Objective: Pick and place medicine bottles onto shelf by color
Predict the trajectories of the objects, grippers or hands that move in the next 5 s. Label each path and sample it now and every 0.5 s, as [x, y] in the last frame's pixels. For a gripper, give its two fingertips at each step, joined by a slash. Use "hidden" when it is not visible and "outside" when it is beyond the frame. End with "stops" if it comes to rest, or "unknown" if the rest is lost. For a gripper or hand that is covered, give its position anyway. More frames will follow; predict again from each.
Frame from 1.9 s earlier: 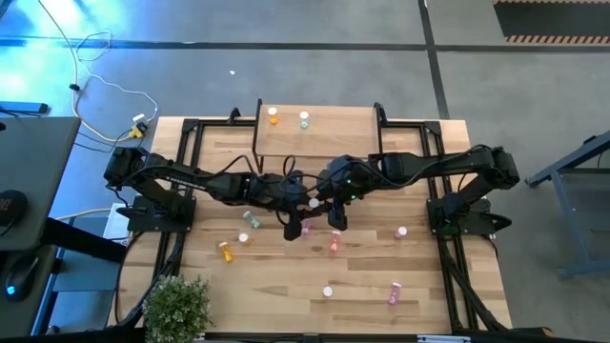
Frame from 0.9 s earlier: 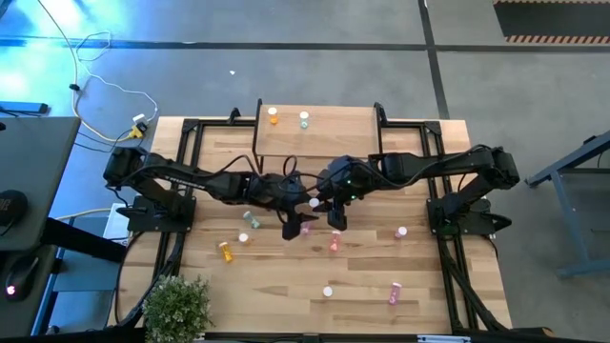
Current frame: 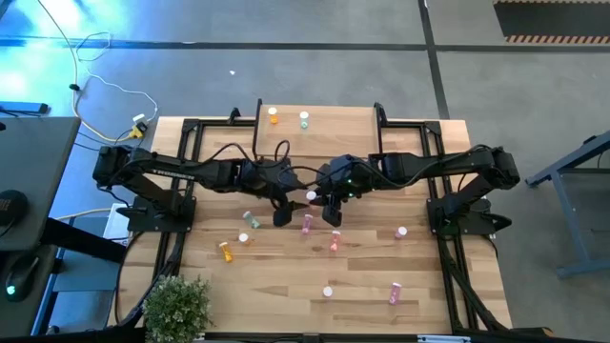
red bottle with white cap: [311, 197] [328, 144] [349, 101] [337, 114] [332, 120] stops
robot's left gripper: [307, 190]/[308, 206] [297, 163]/[299, 179] [290, 143]/[295, 159] [285, 132]/[291, 147] [280, 126]/[289, 140] [280, 126]/[289, 140] [280, 126]/[289, 140] [280, 127]/[288, 141] [280, 128]/[288, 142] [282, 132]/[289, 146] [284, 135]/[291, 150]
robot's right gripper: [311, 201]/[312, 196] [327, 145]/[330, 139] [348, 99]/[351, 95] [332, 117]/[335, 112] [329, 123]/[331, 119] [330, 123]/[332, 119] [330, 125]/[333, 118] [336, 126]/[340, 119] [345, 138]/[349, 132] [363, 178]/[367, 174] [384, 207]/[390, 202]

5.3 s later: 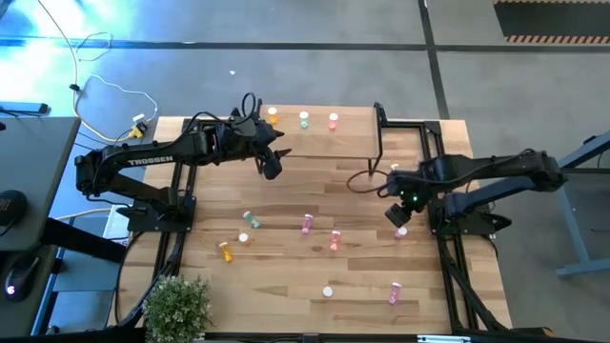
pink bottle with white cap: [400, 232] [400, 232] hidden hidden hidden hidden [371, 206] hidden hidden hidden hidden
robot's right gripper: [395, 220]/[404, 212] [397, 232]/[407, 224] [396, 234]/[406, 228] [397, 233]/[405, 229] [398, 233]/[404, 230] [392, 232]/[398, 229] [372, 206]/[378, 203] [362, 146]/[368, 143] [367, 120]/[373, 116] [357, 123]/[361, 119] [364, 123]/[369, 118]

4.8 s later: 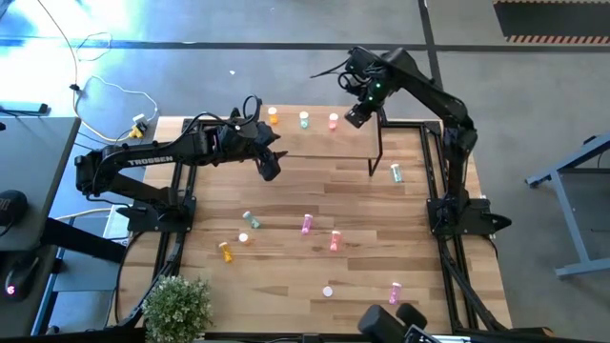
robot's left gripper: [280, 138]/[287, 152] [280, 137]/[287, 151] [280, 137]/[287, 151] [280, 137]/[287, 151] [279, 138]/[286, 152] [278, 138]/[285, 152] [278, 138]/[285, 152] [278, 138]/[285, 152] [278, 138]/[285, 152] [267, 146]/[274, 160] [262, 170]/[266, 186]
robot's right gripper: [359, 121]/[363, 117] [367, 125]/[372, 120] [363, 125]/[367, 120] [363, 126]/[367, 121] [362, 126]/[366, 121] [361, 125]/[366, 119] [363, 125]/[368, 118] [362, 125]/[367, 119] [363, 125]/[369, 118] [360, 112]/[366, 106] [360, 145]/[366, 139]

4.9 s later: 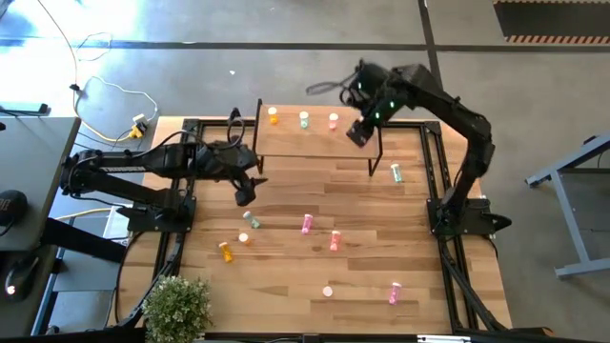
red bottle with white cap: [327, 292] [327, 292] [327, 292] [327, 292] [327, 292] [327, 292] [327, 292] [327, 292] [327, 292] [323, 282] [319, 221]
robot's left gripper: [263, 164]/[267, 179] [264, 186]/[265, 202] [268, 210]/[267, 226] [263, 225]/[263, 241] [264, 226]/[264, 242] [265, 223]/[266, 239] [265, 223]/[266, 239] [264, 223]/[265, 239] [264, 223]/[265, 239] [264, 223]/[265, 238] [266, 209]/[269, 226]
robot's right gripper: [356, 136]/[362, 129] [368, 186]/[375, 180] [366, 224]/[373, 219] [347, 252]/[350, 241] [344, 285]/[339, 270] [334, 297]/[329, 282] [330, 302]/[325, 288] [328, 300]/[323, 288] [327, 298]/[325, 290] [324, 292]/[322, 285] [314, 227]/[315, 220]

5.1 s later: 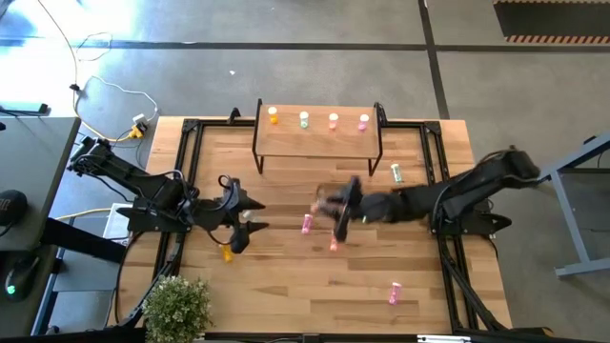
red bottle with white cap: [318, 207] [345, 139] [353, 118] [335, 133] stops
robot's left gripper: [266, 207]/[269, 223] [268, 193]/[273, 208] [268, 180]/[275, 194] [267, 175]/[275, 189] stops
robot's right gripper: [317, 207]/[320, 200] [343, 140]/[348, 134] [350, 120]/[354, 115] [332, 135]/[335, 130] stops

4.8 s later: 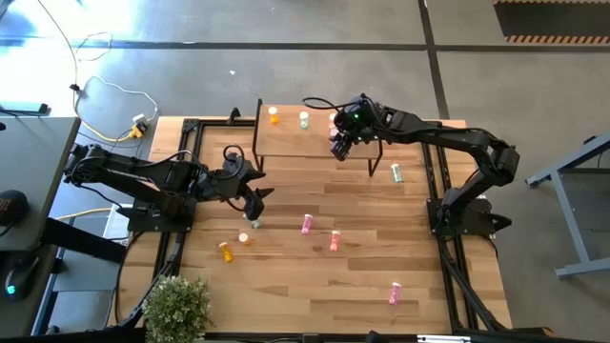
robot's left gripper: [266, 175]/[274, 189] [266, 176]/[274, 189] [261, 185]/[269, 197] [246, 208]/[252, 223] [240, 224]/[245, 238] [241, 229]/[246, 242] [244, 232]/[249, 245] [246, 235]/[248, 242] [248, 237]/[250, 243] [268, 206]/[271, 211] [274, 151]/[277, 156]
robot's right gripper: [330, 139]/[335, 132] [330, 137]/[335, 129] [333, 131]/[338, 123] [337, 121]/[343, 113] stops

